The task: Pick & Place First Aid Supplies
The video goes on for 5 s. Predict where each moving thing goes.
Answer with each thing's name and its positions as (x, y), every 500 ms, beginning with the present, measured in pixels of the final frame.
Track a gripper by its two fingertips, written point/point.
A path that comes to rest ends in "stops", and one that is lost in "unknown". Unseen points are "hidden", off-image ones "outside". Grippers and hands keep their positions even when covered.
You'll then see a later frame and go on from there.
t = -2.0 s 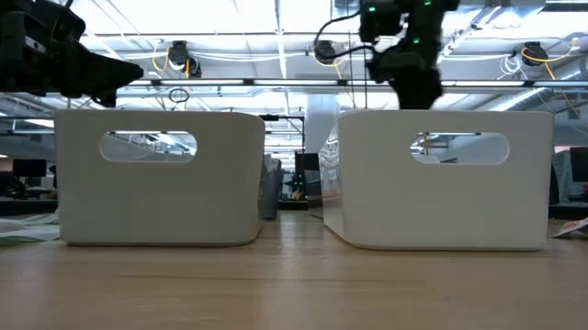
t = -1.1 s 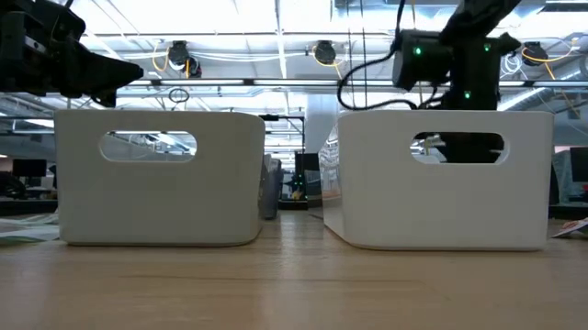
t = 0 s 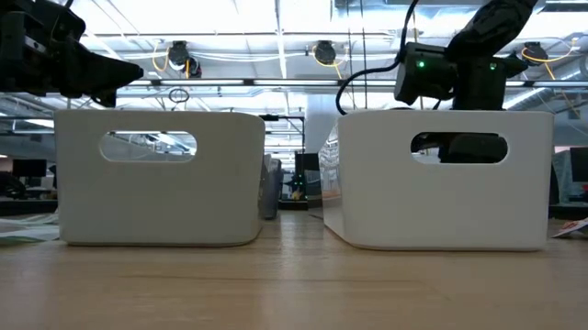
robot's right gripper: (471, 226)/(471, 226) (483, 165)/(483, 165) (402, 122)/(401, 122) (371, 156)/(371, 156) (372, 188)/(368, 187) (386, 151)/(382, 149) (440, 154)/(451, 151) (462, 194)/(475, 190) (469, 211)/(478, 209) (477, 208)/(477, 208) (477, 161)/(477, 161)

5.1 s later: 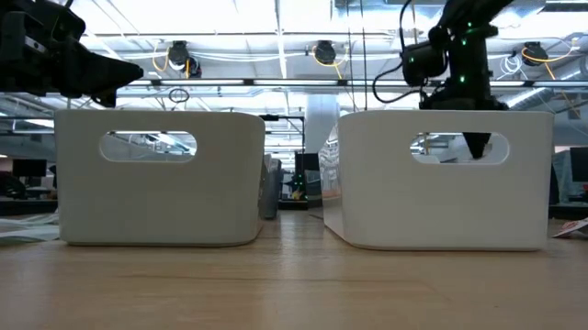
robot's right gripper: (480, 152)/(480, 152) (460, 138)/(460, 138) (392, 133)/(392, 133) (369, 154)/(369, 154) (365, 189)/(365, 189) (365, 192)/(367, 190) (370, 165)/(373, 163) (406, 148)/(413, 147) (466, 153)/(481, 151) (483, 175)/(500, 172) (485, 207)/(503, 203)

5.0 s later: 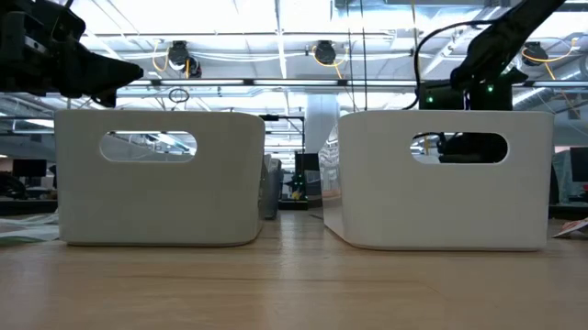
robot's right gripper: (485, 208)/(503, 204) (495, 212)/(499, 211) (492, 192)/(492, 192) (473, 143)/(473, 143) (410, 136)/(410, 136) (360, 134)/(360, 134) (357, 173)/(357, 173) (363, 185)/(368, 185) (363, 183)/(367, 183) (349, 165)/(357, 167) (388, 152)/(397, 151)

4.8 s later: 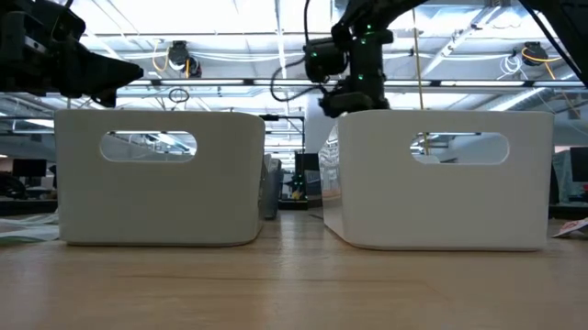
robot's right gripper: (369, 158)/(377, 157) (387, 150)/(397, 149) (423, 152)/(431, 151) (439, 171)/(448, 170) (448, 204)/(455, 200) (447, 206)/(451, 204) (456, 195)/(456, 195) (457, 144)/(457, 144) (419, 136)/(419, 136) (358, 129)/(358, 129) (349, 161)/(349, 161)

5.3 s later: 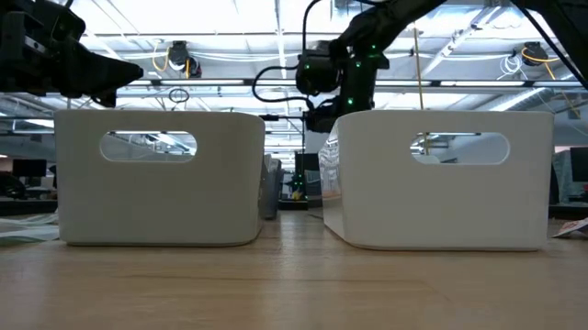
robot's right gripper: (342, 181)/(343, 180) (344, 185)/(350, 183) (353, 157)/(360, 159) (399, 161)/(405, 162) (411, 164)/(414, 164) (446, 161)/(452, 159) (420, 165)/(426, 169) (404, 168)/(410, 173) (424, 188)/(426, 186) (422, 213)/(422, 209) (428, 213)/(428, 213)

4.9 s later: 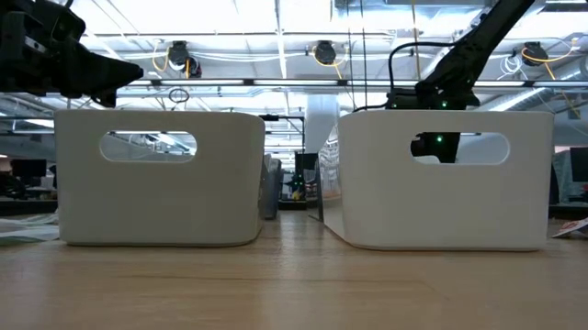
robot's right gripper: (427, 216)/(428, 215) (444, 195)/(444, 195) (457, 144)/(457, 144) (388, 122)/(388, 122) (356, 155)/(356, 155) (358, 180)/(360, 181) (348, 162)/(359, 165) (359, 141)/(376, 144) (452, 111)/(464, 119) outside outside

